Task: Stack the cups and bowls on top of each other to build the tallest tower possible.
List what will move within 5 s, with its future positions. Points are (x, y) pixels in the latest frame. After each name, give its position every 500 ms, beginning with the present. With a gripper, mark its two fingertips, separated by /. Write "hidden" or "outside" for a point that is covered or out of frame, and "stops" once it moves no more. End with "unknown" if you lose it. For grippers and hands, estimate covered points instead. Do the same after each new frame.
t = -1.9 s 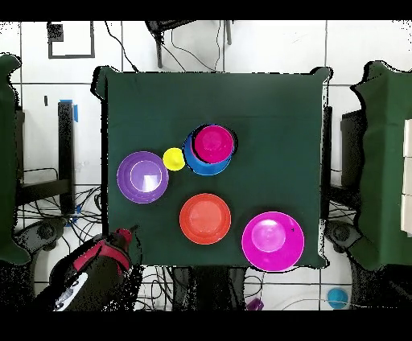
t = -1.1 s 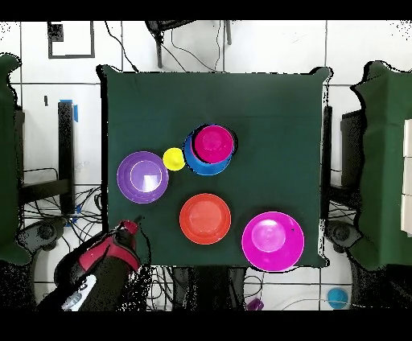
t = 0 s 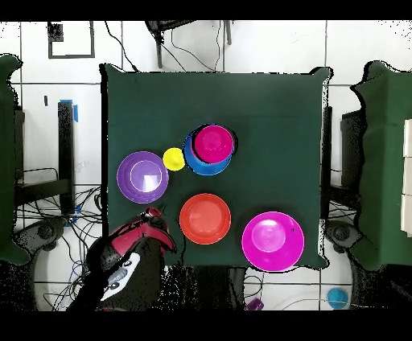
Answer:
gripper: (154, 216)/(161, 208) (155, 211)/(162, 202) (154, 205)/(161, 197) (152, 199)/(159, 190) (154, 196)/(160, 187) (155, 193)/(161, 184) (156, 191)/(162, 182) (156, 190)/(161, 182) (158, 189)/(163, 180) (160, 184)/(165, 176) (160, 177)/(165, 169)

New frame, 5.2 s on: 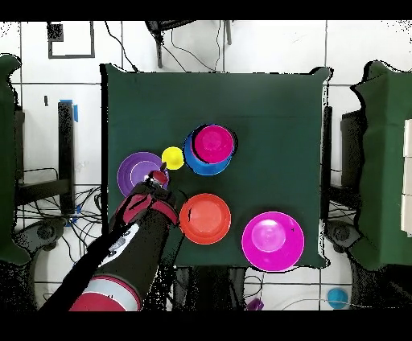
purple bowl: (143, 178) (143, 178) (143, 178) (143, 178) (143, 177) (148, 179) (155, 184) stops
small pink bowl: (214, 144) (214, 144) (214, 144) (214, 144) (214, 144) (215, 143) (223, 133) (255, 102) (290, 72) (293, 73) (294, 73)
large blue bowl: (208, 151) (208, 151) (208, 151) (208, 151) (208, 151) (208, 151) (208, 151) (217, 141) (231, 130) (235, 134) (237, 140)
small dark blue bowl: hidden hidden hidden hidden hidden hidden hidden (233, 119) (251, 103) (249, 105) (250, 106)
light blue cup: hidden hidden hidden hidden hidden hidden hidden (236, 114) (252, 82) (236, 69) hidden
red cup: hidden hidden hidden hidden hidden hidden hidden (221, 135) (238, 124) (243, 129) (247, 136)
gripper: (159, 175)/(164, 166) (158, 171)/(163, 162) (156, 167)/(162, 159) (159, 166)/(164, 158) (164, 168)/(169, 160) (170, 167)/(170, 165) stops

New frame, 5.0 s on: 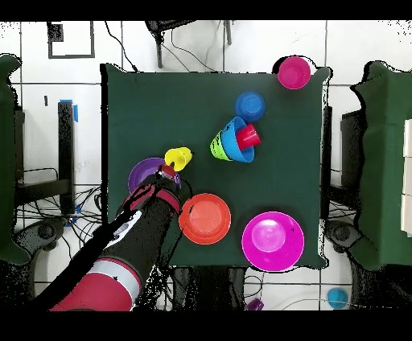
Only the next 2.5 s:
light blue cup: hidden hidden (329, 93) (332, 80) (328, 78) (327, 77)

